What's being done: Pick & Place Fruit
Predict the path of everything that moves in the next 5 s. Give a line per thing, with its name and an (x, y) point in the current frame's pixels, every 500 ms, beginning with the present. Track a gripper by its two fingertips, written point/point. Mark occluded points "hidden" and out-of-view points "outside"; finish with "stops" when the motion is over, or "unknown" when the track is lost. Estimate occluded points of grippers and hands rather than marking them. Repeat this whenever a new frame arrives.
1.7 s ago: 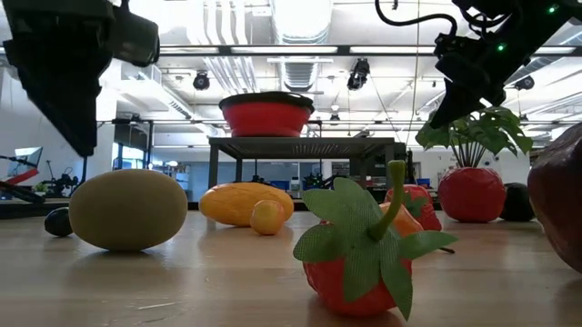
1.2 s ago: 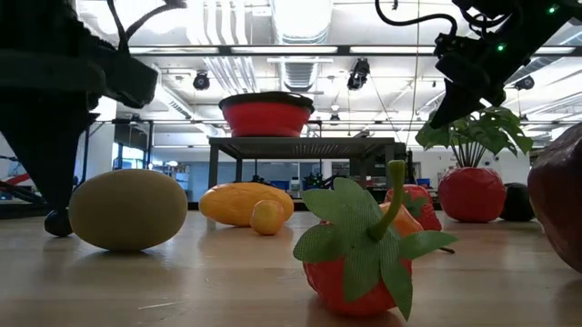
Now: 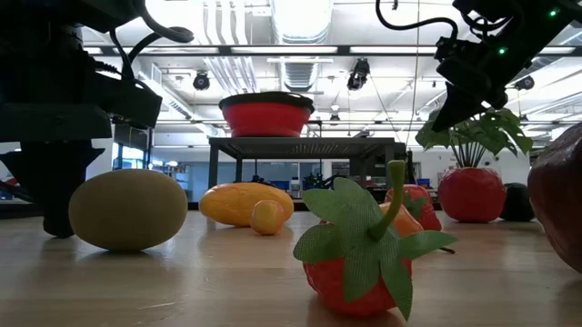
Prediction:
small dark avocado: (60, 223) (80, 191) (170, 99) (245, 28) (269, 42) hidden hidden hidden hidden hidden hidden
robot's left gripper: (64, 224)/(65, 230) (63, 215)/(64, 221) (183, 99)/(189, 97) (258, 10)/(266, 6) (268, 48)/(276, 45) (268, 93)/(276, 92) (268, 110)/(276, 110) (264, 114)/(271, 115) (261, 111)/(271, 112) (224, 65)/(229, 64) (169, 24)/(154, 15)

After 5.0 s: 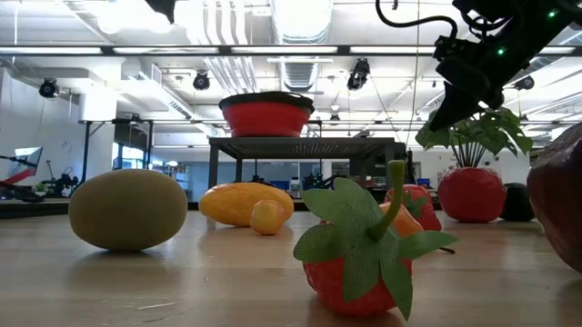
orange fruit with green stem: hidden hidden hidden hidden hidden hidden hidden hidden hidden (107, 152) (232, 71)
robot's left gripper: (169, 24)/(154, 15) (30, 81)/outside outside outside outside outside outside outside outside (125, 166)/(108, 176) (243, 61)/(245, 67)

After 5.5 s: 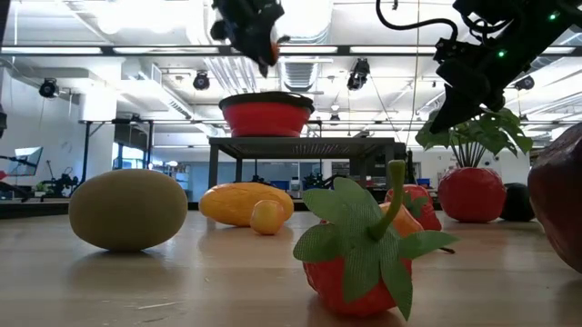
robot's left gripper: (263, 65)/(271, 64) (262, 104)/(269, 104) (269, 120)/(276, 121) (274, 107)/(283, 108) (253, 67)/(256, 65) (212, 24)/(205, 13) (64, 23)/(16, 5) outside outside outside outside

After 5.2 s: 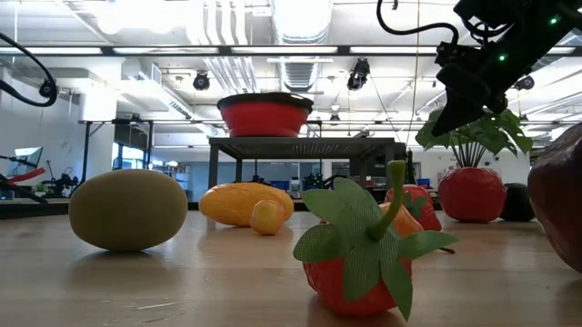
small orange apricot: hidden hidden (4, 174) (96, 152) (189, 118) (242, 85) (284, 70) hidden hidden hidden hidden
robot's left gripper: outside outside outside (108, 161)/(107, 161) (238, 88)/(243, 79) (283, 23)/(289, 17) (283, 73)/(290, 70) (277, 106)/(284, 105) (271, 116)/(278, 116) (271, 116)/(278, 115) (268, 93)/(278, 92)

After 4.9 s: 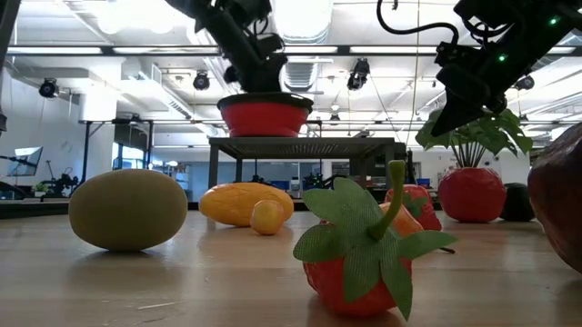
robot's left gripper: (271, 101)/(281, 100) (242, 76)/(248, 72) (183, 41)/(177, 29) outside outside outside outside outside outside outside outside

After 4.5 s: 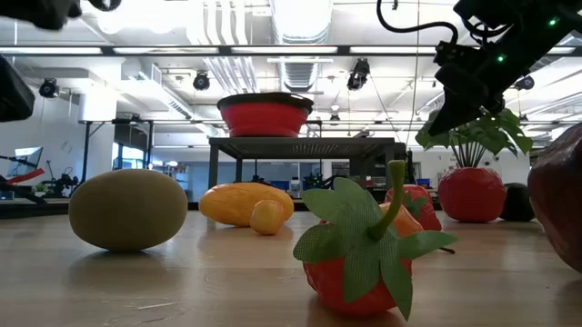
red-orange fruit: hidden hidden hidden hidden (131, 50) (241, 19) (265, 47) hidden hidden hidden hidden
robot's left gripper: outside outside outside outside (173, 32)/(176, 26) (250, 17)/(258, 17) (260, 77)/(267, 75) (264, 104)/(271, 103) (262, 118)/(269, 118) (262, 114)/(273, 114) (260, 85)/(271, 84)

